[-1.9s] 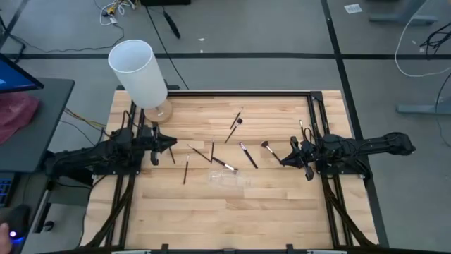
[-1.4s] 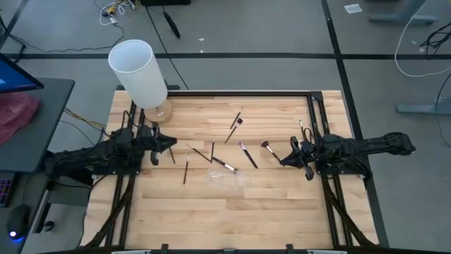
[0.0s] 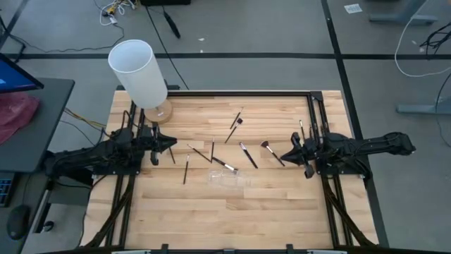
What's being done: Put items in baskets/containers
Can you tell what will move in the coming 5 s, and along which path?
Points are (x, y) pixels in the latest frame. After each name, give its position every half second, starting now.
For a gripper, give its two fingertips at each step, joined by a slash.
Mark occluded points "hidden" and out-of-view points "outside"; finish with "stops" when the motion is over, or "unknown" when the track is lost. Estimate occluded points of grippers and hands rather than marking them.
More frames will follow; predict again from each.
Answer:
fan makeup brush: (272, 152) (272, 152) (272, 152) (272, 152) (272, 152) (269, 152) (253, 149) (233, 147) (222, 149) (219, 150) (218, 149)
robot's left gripper: (177, 140)/(177, 142) (177, 137)/(177, 139) (176, 134)/(177, 136) (176, 134)/(177, 136) (176, 134)/(177, 136) (177, 137)/(177, 139) (181, 145)/(181, 147) (192, 144)/(192, 147) (217, 149)/(214, 157) (229, 150)/(225, 160) (230, 147)/(229, 152)
robot's right gripper: (281, 158)/(280, 158) (283, 133)/(283, 133) (274, 144)/(276, 141) (271, 153)/(275, 148) (271, 153)/(273, 151) (266, 155)/(267, 154) (247, 146)/(248, 146) (230, 142)/(230, 142) (219, 149)/(219, 148) stops

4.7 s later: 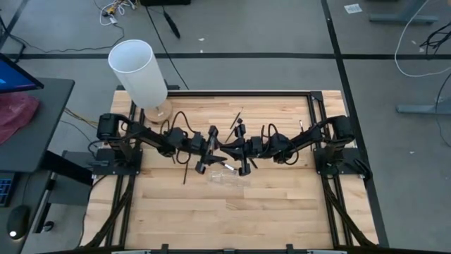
fan makeup brush: (218, 148) (218, 150) (219, 152) (219, 154) (219, 151) (218, 150) (217, 151) (215, 153) (214, 159) (214, 165) (218, 165)
robot's left gripper: (230, 148)/(228, 157) (230, 147)/(230, 150) (229, 152)/(229, 153) (226, 158)/(226, 158) (223, 152)/(223, 152) (222, 152)/(222, 152) (223, 149)/(222, 153) (222, 148)/(221, 153) (217, 157)/(216, 158) (220, 166)/(220, 167) (220, 172)/(219, 173)
robot's right gripper: (221, 149)/(221, 148) (220, 148)/(220, 147) (219, 151)/(219, 149) (217, 162)/(217, 156) (228, 162)/(230, 155) (220, 155)/(221, 151) (221, 157)/(221, 156) (221, 158)/(221, 157) (229, 160)/(231, 153) (235, 156)/(238, 149) (235, 159)/(237, 153)

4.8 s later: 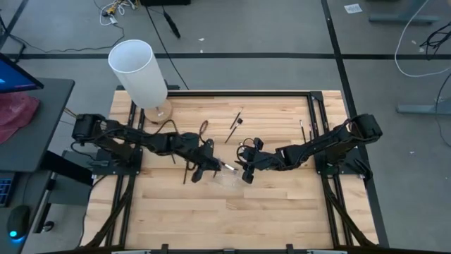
slim brush with silver ferrule: (303, 133) (303, 133) (303, 133) (303, 133) (303, 133) (303, 133) (303, 133) (303, 133) (304, 133) (303, 133) (294, 136)
robot's left gripper: (221, 169)/(220, 170) (220, 172)/(220, 174) (221, 168)/(219, 173) (208, 146)/(207, 151) (209, 148)/(209, 151) (211, 149)/(211, 151) (211, 149)/(211, 151) (212, 149)/(212, 151) (214, 155)/(213, 157) stops
robot's right gripper: (235, 160)/(237, 154) (235, 158)/(237, 153) (235, 158)/(237, 153) (244, 153)/(246, 148) (255, 158)/(258, 155) (258, 138)/(264, 134) (281, 132)/(287, 131) (299, 130)/(304, 129) (302, 129)/(304, 128) (300, 132)/(301, 131) (287, 133)/(287, 133)

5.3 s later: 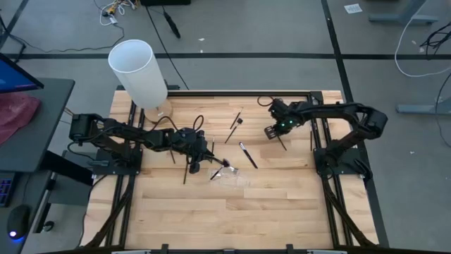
slim brush with silver ferrule: (280, 139) (271, 140) (270, 140) (270, 140) (269, 140) (262, 137) (253, 134) (244, 130) (237, 133) (231, 137) (225, 140)
robot's left gripper: (214, 156)/(213, 158) (214, 156)/(213, 158) (214, 156)/(213, 158) (214, 156)/(213, 158) (214, 156)/(214, 158) (214, 156)/(214, 158) (208, 146)/(208, 148) (217, 140)/(217, 142) (222, 134)/(222, 137) (224, 131)/(222, 142) (222, 135)/(222, 139)
robot's right gripper: (276, 134)/(276, 134) (268, 136)/(268, 136) (265, 135)/(269, 134) (264, 136)/(268, 133) (267, 137)/(270, 135) (268, 138)/(268, 138) (260, 138)/(260, 138) (241, 128)/(241, 128) (229, 139)/(229, 139) (226, 139)/(226, 139) (225, 140)/(225, 140)

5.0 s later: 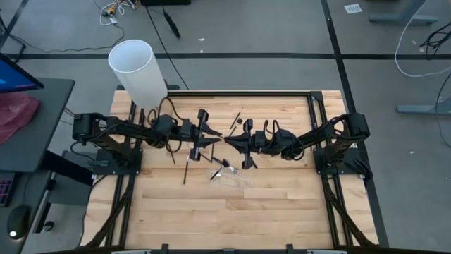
slim brush with silver ferrule: (225, 140) (225, 144) (226, 148) (226, 150) (226, 151) (227, 152) (226, 161) (223, 170) (225, 170) (225, 172) (226, 173)
robot's left gripper: (222, 135)/(222, 139) (222, 141)/(222, 142) (225, 144)/(225, 144) (225, 142)/(225, 143) (225, 142)/(225, 142) (225, 141)/(225, 143) (221, 130)/(221, 138) (220, 142)/(219, 148) stops
robot's right gripper: (225, 140)/(225, 140) (224, 143)/(224, 141) (229, 146)/(231, 138) (232, 153)/(233, 146) (223, 149)/(224, 141) (221, 147)/(221, 146) (223, 161)/(223, 160) (218, 169)/(218, 168) (222, 164)/(222, 164) (222, 166)/(223, 165) (225, 166)/(228, 161)

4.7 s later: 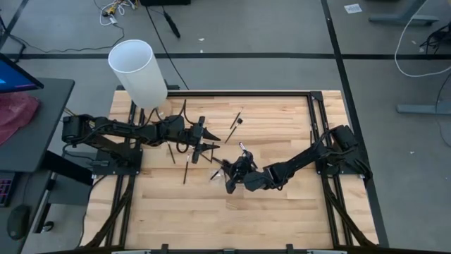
thin black brush: (311, 138) (311, 138) (311, 138) (311, 138) (311, 138) (310, 138) (307, 137) (304, 137) (303, 137) (300, 136) (290, 129)
robot's right gripper: (221, 167)/(223, 165) (227, 163)/(231, 157) (255, 154)/(259, 149) (292, 142)/(297, 140) (304, 138)/(304, 137) (314, 143)/(314, 143) (313, 143)/(313, 143) (308, 142)/(308, 142) (314, 138)/(314, 138) (312, 140)/(312, 139) (307, 137)/(307, 137)

